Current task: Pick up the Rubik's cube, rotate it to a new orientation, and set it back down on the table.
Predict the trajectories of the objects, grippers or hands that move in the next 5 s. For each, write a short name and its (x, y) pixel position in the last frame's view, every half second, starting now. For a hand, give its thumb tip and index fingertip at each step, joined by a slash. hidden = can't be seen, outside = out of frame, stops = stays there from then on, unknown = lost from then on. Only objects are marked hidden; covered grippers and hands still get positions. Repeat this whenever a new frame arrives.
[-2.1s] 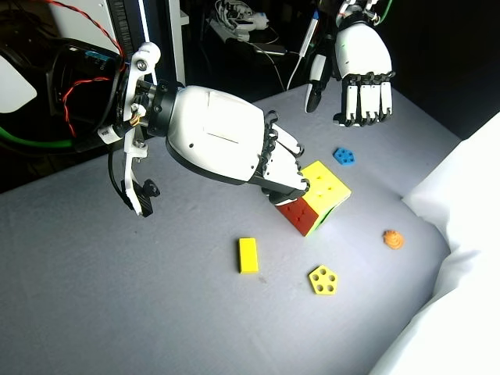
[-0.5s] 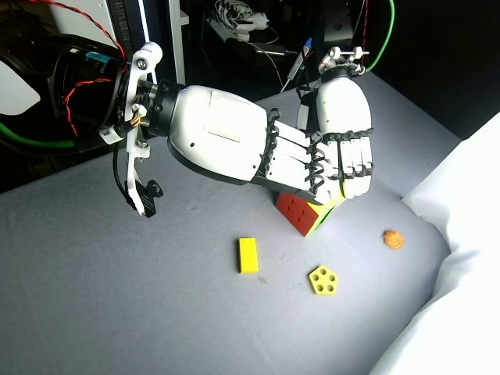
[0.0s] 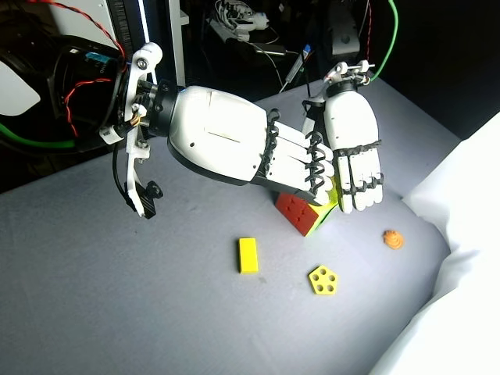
Rubik's cube: (312, 198) (312, 198) (313, 199) (314, 201) (314, 200) (312, 199) (311, 197) (312, 191) (313, 182) (314, 173) (317, 171)
left robot hand: (267, 156)/(330, 155) (266, 155)/(329, 153) (265, 153)/(328, 151) (265, 152)/(327, 150) (264, 152)/(325, 151) (262, 152)/(324, 151) (260, 152)/(323, 150) (254, 152)/(316, 148) (247, 152)/(308, 146) (240, 152)/(299, 143) (242, 150)/(299, 139)
right robot hand: (307, 152)/(347, 210) (308, 156)/(347, 215) (309, 161)/(349, 220) (310, 164)/(350, 224) (308, 164)/(346, 224) (308, 164)/(343, 220) (307, 163)/(340, 215) (306, 158)/(341, 207) (306, 150)/(345, 198) (305, 141)/(348, 189) (307, 140)/(351, 187)

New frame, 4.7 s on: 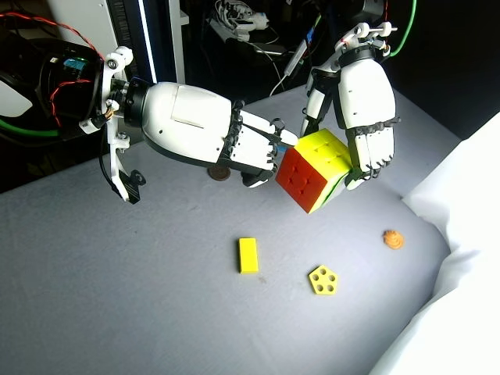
Rubik's cube: (315, 170) (318, 171) (321, 173) (321, 173) (322, 173) (324, 173) (326, 172) (328, 171) stops
left robot hand: (238, 152)/(296, 142) (244, 150)/(300, 138) (250, 147)/(305, 134) (255, 151)/(309, 140) (255, 155)/(308, 145) (253, 157)/(306, 149) (251, 160)/(303, 153) (249, 162)/(301, 157) (248, 162)/(298, 158) (246, 162)/(294, 159) (248, 149)/(298, 142)
right robot hand: (305, 139)/(349, 187) (308, 140)/(352, 187) (311, 141)/(355, 188) (312, 141)/(356, 189) (311, 141)/(355, 190) (311, 143)/(357, 190) (311, 144)/(358, 190) (312, 145)/(359, 190) (313, 145)/(361, 190) stops

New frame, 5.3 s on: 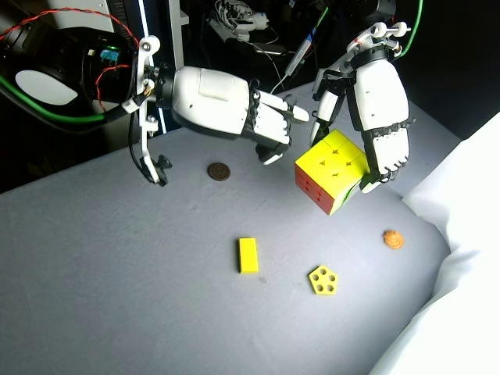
Rubik's cube: (332, 172) (332, 172) (333, 172) (334, 172) (336, 171) (337, 171) (337, 171) (340, 171) (342, 171) stops
left robot hand: (253, 131)/(308, 118) (257, 147)/(312, 137) (260, 160)/(314, 154) (258, 165)/(313, 161) (258, 166)/(313, 161) (256, 166)/(307, 162) (254, 166)/(302, 162) (257, 170)/(304, 167) (260, 174)/(306, 172) (262, 175)/(308, 173) (264, 176)/(310, 174)
right robot hand: (314, 145)/(365, 190) (314, 145)/(366, 190) (313, 145)/(367, 190) (314, 146)/(368, 190) (316, 146)/(370, 189) (316, 147)/(370, 189) (316, 147)/(371, 190) (319, 148)/(375, 189) (321, 148)/(378, 189) stops

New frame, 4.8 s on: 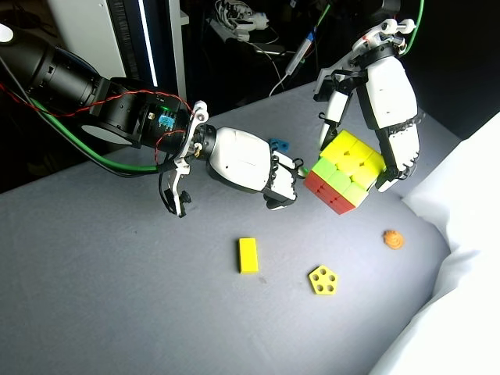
Rubik's cube: (345, 171) (346, 172) (350, 173) (346, 172) (334, 172) (323, 175) (312, 181) (307, 183) (304, 184) (302, 187) (299, 189)
left robot hand: (263, 176)/(309, 173) (266, 177)/(311, 174) (268, 179)/(312, 178) (262, 177)/(305, 177) (268, 140)/(326, 124) (268, 140)/(334, 124) (266, 164)/(334, 160) (266, 173)/(335, 173) (267, 171)/(336, 171) stops
right robot hand: (323, 148)/(380, 189) (323, 149)/(383, 189) (328, 151)/(387, 189) (324, 149)/(383, 189) (319, 146)/(368, 190) (309, 148)/(355, 193) (296, 153)/(344, 196) (290, 155)/(337, 197) (288, 154)/(339, 196) (285, 148)/(346, 194) (282, 143)/(354, 193)

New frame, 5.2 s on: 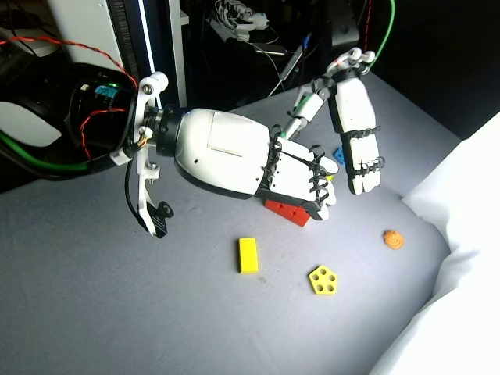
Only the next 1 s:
left robot hand: (269, 169)/(337, 168) (266, 173)/(336, 165) (265, 173)/(318, 173)
right robot hand: (281, 141)/(357, 192) (282, 123)/(351, 178) (284, 120)/(331, 174)

